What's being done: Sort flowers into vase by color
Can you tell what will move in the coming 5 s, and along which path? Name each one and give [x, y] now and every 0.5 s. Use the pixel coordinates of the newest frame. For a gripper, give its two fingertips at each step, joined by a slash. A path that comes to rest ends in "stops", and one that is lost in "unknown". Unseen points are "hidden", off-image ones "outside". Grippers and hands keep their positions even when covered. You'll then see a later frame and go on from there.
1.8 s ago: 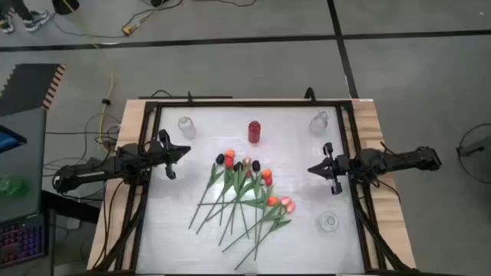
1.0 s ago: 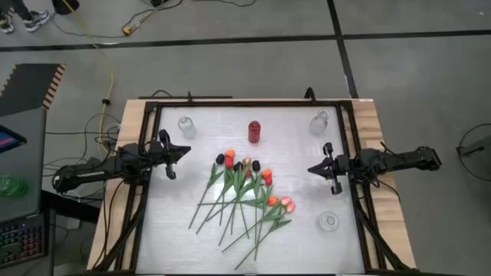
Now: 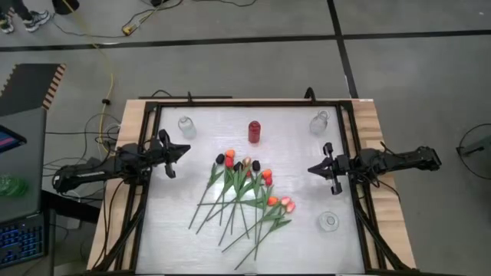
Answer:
black tulip: [210, 184] [210, 184] [210, 184] [210, 184] [210, 184] [210, 184] [210, 183] [209, 182] [201, 160] [189, 125] [176, 90]
robot's left gripper: [191, 148]/[191, 148] [188, 142]/[189, 145] [197, 142]/[199, 148] [203, 153]/[205, 158] [207, 167]/[209, 172] [211, 175]/[213, 179] [213, 178]/[216, 181] [215, 179]/[215, 179] [214, 162]/[214, 162] [202, 118]/[202, 118] [177, 88]/[177, 88]

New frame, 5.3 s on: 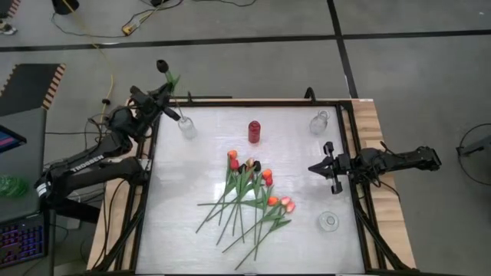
black tulip: [171, 85] [171, 84] [178, 86] [178, 95] [177, 103] stops
robot's left gripper: [171, 83]/[171, 83] [171, 81]/[171, 81] [179, 84]/[179, 84] [178, 88]/[178, 89] [171, 94]/[176, 97] [165, 101]/[172, 105] [190, 127]/[193, 132] [212, 151]/[214, 157] [231, 172]/[232, 178] [243, 182]/[246, 188] [241, 185]/[245, 191]

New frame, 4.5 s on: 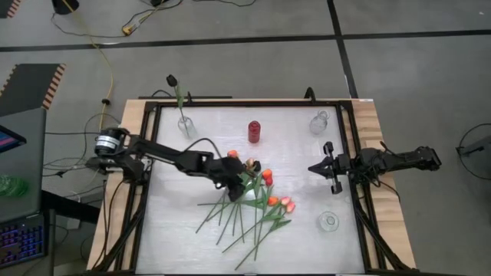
pale pink tulip: [242, 190] [242, 190] [242, 189] [244, 186] [247, 182] [249, 172] [252, 137] [254, 103] [256, 83] [258, 84] [259, 88]
robot's left gripper: [243, 182]/[246, 188] [241, 185]/[245, 191] [240, 185]/[245, 190] [242, 186]/[244, 188] [244, 186]/[244, 186] [257, 168]/[257, 169] [264, 123]/[264, 123] [257, 94]/[257, 94] [256, 94]/[256, 94] [259, 95]/[260, 95] [259, 98]/[259, 98]

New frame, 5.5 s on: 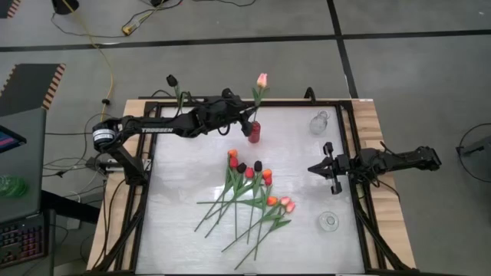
red tulip: [235, 192] [235, 192] [235, 192] [235, 192] [235, 192] [235, 192] [235, 192] [234, 192] [233, 189] [232, 187] [247, 167]
robot's left gripper: [256, 104]/[258, 107] [241, 112]/[244, 119] [231, 145]/[233, 151] [228, 170]/[232, 175] [229, 182]/[234, 185] [230, 183]/[235, 186] [234, 190]/[239, 192] [232, 186]/[238, 188] [233, 183]/[236, 184] [235, 181]/[236, 181] [247, 168]/[247, 169]

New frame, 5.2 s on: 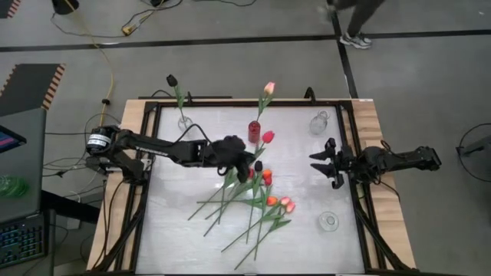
red tulip: [253, 159] [264, 145] [269, 146] [271, 150] [272, 152] [276, 149] [282, 143] [312, 115] [332, 96] [339, 92] [334, 92]
robot's left gripper: [255, 158]/[256, 158] [269, 140]/[269, 140] [271, 147]/[271, 148] [272, 151]/[272, 151] [272, 155]/[272, 155] [272, 151]/[272, 153] [262, 143]/[264, 152] [239, 147]/[240, 153] [235, 154]/[236, 159] stops
robot's right gripper: [311, 165]/[309, 156] [316, 159]/[314, 149] [302, 154]/[301, 143] [281, 155]/[282, 144] [270, 154]/[271, 144] [268, 151]/[268, 149] [277, 141]/[277, 139] [307, 115]/[308, 113] [325, 92]/[326, 91] [333, 93]/[334, 92] [329, 91]/[331, 89]

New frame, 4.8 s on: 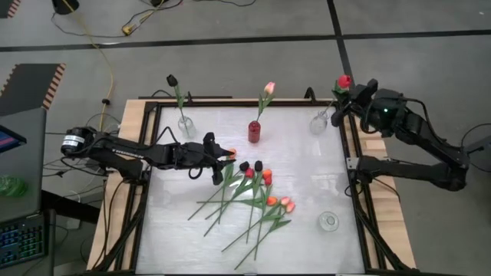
red tulip: [338, 92] [330, 93] [333, 90] [321, 110] stops
orange tulip: [227, 179] [227, 179] [227, 179] [227, 179] [227, 179] [227, 179] [227, 179] [227, 179] [226, 176] [224, 167] [231, 152]
robot's left gripper: [235, 154]/[236, 160] [235, 154]/[236, 160] [235, 154]/[236, 160] [235, 154]/[236, 160] [234, 155]/[236, 160] [224, 157]/[227, 161] [228, 162]/[231, 165] [228, 160]/[230, 162] [229, 161]/[229, 161] [233, 155]/[233, 155] [239, 136]/[239, 136]
robot's right gripper: [332, 91]/[333, 90] [326, 91]/[328, 89] [327, 90]/[331, 87] [332, 111]/[340, 103] [339, 120]/[346, 112] [331, 136]/[338, 130] [325, 145]/[331, 139] [317, 151]/[322, 145] [303, 162]/[307, 155] [291, 166]/[294, 158] [273, 162]/[275, 153]

